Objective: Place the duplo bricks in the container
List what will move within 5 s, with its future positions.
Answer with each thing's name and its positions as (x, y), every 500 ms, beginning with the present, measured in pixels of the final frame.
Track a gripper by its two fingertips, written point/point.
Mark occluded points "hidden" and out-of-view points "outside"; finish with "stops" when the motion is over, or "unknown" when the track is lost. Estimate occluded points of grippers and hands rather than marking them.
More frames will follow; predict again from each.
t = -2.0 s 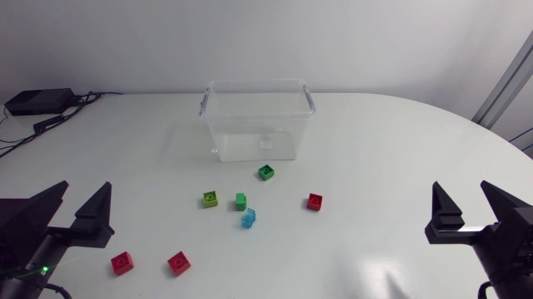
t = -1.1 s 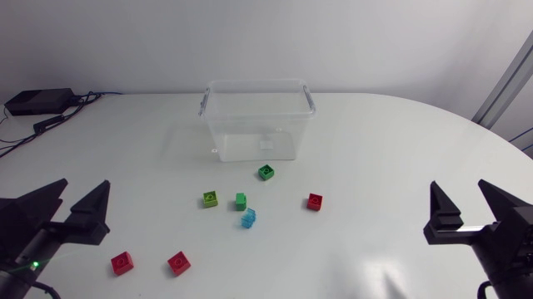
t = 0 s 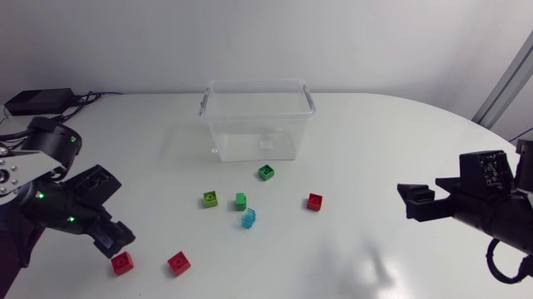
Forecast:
red duplo brick: (122, 263) (122, 263) (123, 263) (125, 254) (133, 213) (150, 160) (187, 126) (212, 105) (226, 105) (228, 132) (228, 138)
red duplo brick: (315, 202) (315, 202) (315, 202) (315, 202) (315, 202) (315, 202) (313, 203) (315, 191) (310, 165) (295, 122) (291, 102)
robot's left gripper: (112, 224)/(136, 246) (108, 245)/(124, 272) (111, 257)/(122, 283) (125, 268)/(128, 280) (133, 227)/(137, 238) (153, 168)/(158, 177) (189, 131)/(195, 139) (216, 106)/(223, 112) (221, 99)/(235, 106) (191, 98)/(213, 112) (170, 173)/(189, 199)
robot's right gripper: (395, 188)/(436, 183) (381, 200)/(419, 193) (366, 201)/(400, 189) (345, 204)/(370, 183) (328, 220)/(343, 196) (316, 219)/(327, 196) (310, 215)/(316, 202) (317, 201)/(321, 193) (309, 167)/(316, 158) (292, 124)/(300, 118) (288, 101)/(296, 96)

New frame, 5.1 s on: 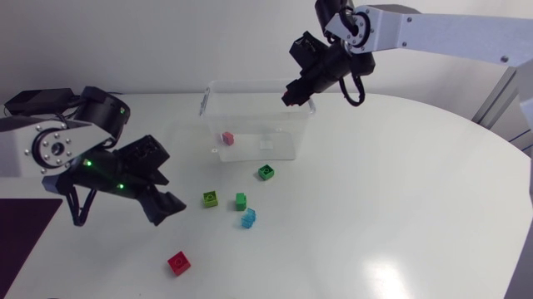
red duplo brick: (291, 100) (286, 145) (278, 135) (277, 135) hidden (277, 135) stops
red duplo brick: (179, 263) (179, 263) (179, 263) (179, 261) (181, 221) (193, 148) (212, 118) (224, 123) (230, 151) (233, 164) (234, 162)
robot's left gripper: (168, 187)/(186, 214) (169, 230)/(181, 264) (171, 252)/(180, 288) (178, 259)/(183, 276) (177, 235)/(182, 247) (193, 148)/(200, 158) (213, 121)/(221, 129) (226, 117)/(233, 124) (232, 112)/(241, 120) (226, 108)/(245, 126) (210, 96)/(233, 115)
robot's right gripper: (288, 102)/(296, 97) (281, 105)/(301, 92) (270, 150)/(294, 124) (264, 237)/(278, 197) (252, 292)/(254, 241) outside/(244, 260) outside/(240, 276) outside/(230, 284) outside/(231, 295) outside (228, 277)/(228, 258)

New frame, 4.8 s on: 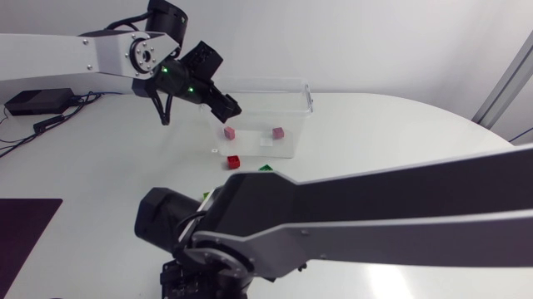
red duplo brick: (234, 162) (234, 162) (234, 162) hidden (233, 164) (226, 145) (213, 111) (225, 91) (235, 86) (252, 134) (252, 134)
light green duplo brick: hidden hidden (271, 96) (272, 84) (275, 76) (276, 94) (276, 130) (273, 138) (272, 139) (272, 139) hidden
robot's left gripper: (220, 99)/(241, 118) (188, 120)/(211, 139) (212, 146)/(232, 166) (220, 160)/(242, 174) (222, 162)/(244, 172) (234, 168)/(242, 172) (213, 129)/(223, 134) (222, 95)/(232, 99) (230, 90)/(239, 93) (218, 91)/(242, 98) (192, 113)/(217, 129)
robot's right gripper: outside/(225, 288) (251, 196)/(255, 181) (268, 109)/(276, 99) (272, 89)/(282, 82) (276, 85)/(285, 78) (278, 86)/(287, 80) (277, 89)/(293, 79) (273, 99)/(296, 84) (268, 152)/(290, 133) (262, 172)/(281, 154) (261, 183)/(279, 166)

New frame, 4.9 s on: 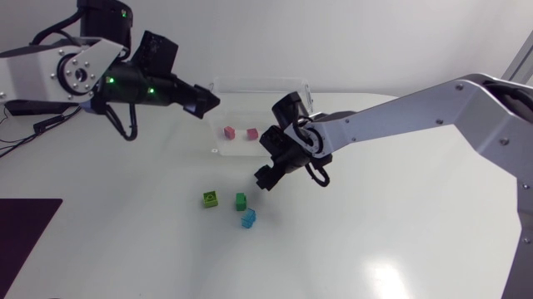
dark green duplo brick: hidden (266, 172) hidden hidden hidden (270, 175) (272, 176) (277, 163) (281, 128) (285, 99) (283, 94)
robot's left gripper: (194, 97)/(221, 110) (187, 161)/(205, 183) (188, 167)/(204, 191) (188, 171)/(203, 196) (188, 171)/(203, 196) (188, 171)/(203, 196) (186, 176)/(201, 201) (191, 189)/(201, 216) (201, 194)/(207, 220) (210, 198)/(213, 218) (208, 201)/(210, 211)
robot's right gripper: (261, 181)/(279, 164) (260, 181)/(274, 169) (264, 183)/(269, 178) (268, 182)/(272, 179) (260, 181)/(279, 168) (261, 178)/(282, 168) (266, 177)/(276, 173) (275, 168)/(285, 164) (276, 135)/(287, 131) (278, 97)/(289, 94) (277, 96)/(287, 93)

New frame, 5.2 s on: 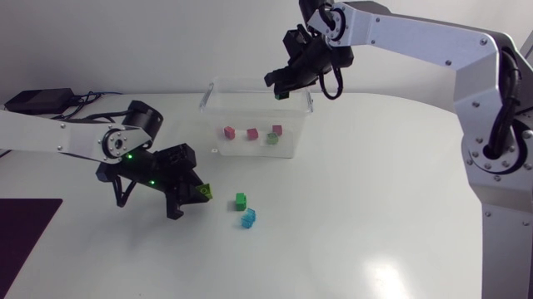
dark green duplo brick: (281, 92) (277, 144) hidden hidden hidden hidden hidden hidden (276, 144) stops
lime duplo brick: (203, 192) (204, 132) (222, 92) (228, 87) hidden hidden hidden (244, 130) stops
translucent blue duplo brick: (248, 218) (248, 218) (248, 218) (248, 218) hidden hidden hidden (261, 176) (281, 113) hidden hidden
robot's left gripper: (206, 196)/(207, 206) (207, 137)/(210, 148) (223, 86)/(229, 92) (228, 93)/(234, 98) (222, 89)/(238, 102) (201, 74)/(223, 92) (180, 57)/(206, 80) (195, 156)/(209, 188) (226, 191)/(234, 223) (231, 193)/(238, 224) (242, 197)/(245, 227)
robot's right gripper: (277, 93)/(287, 91) (278, 99)/(299, 94) (270, 142)/(293, 127) (254, 207)/(272, 184) (245, 228)/(261, 204) (242, 233)/(257, 208) (248, 229)/(255, 217) (263, 183)/(271, 174) (279, 125)/(288, 119) (278, 105)/(288, 100) (279, 98)/(288, 94)

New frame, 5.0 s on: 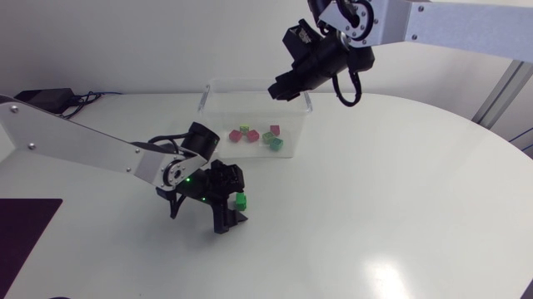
green duplo brick: (241, 202) (238, 207) (225, 172) (220, 115) (226, 81) (232, 148) (236, 143) stops
translucent blue duplo brick: hidden hidden (282, 104) (275, 149) stops
robot's left gripper: (242, 197)/(245, 227) (241, 210)/(241, 221) (227, 182)/(228, 193) (224, 119)/(228, 129) (226, 85)/(233, 91) (214, 88)/(235, 103) (185, 88)/(212, 103) (143, 70)/(178, 86) (96, 66)/(142, 83) (46, 93)/(104, 109) (5, 110)/(71, 121)
robot's right gripper: (279, 98)/(288, 94) (279, 94)/(288, 90) (277, 100)/(297, 93) (283, 106)/(310, 95) (300, 124)/(329, 112) (323, 124)/(356, 110) (352, 118)/(390, 105) (393, 119)/(440, 107) (439, 116)/(497, 108) (473, 128)/outside (499, 150)/outside

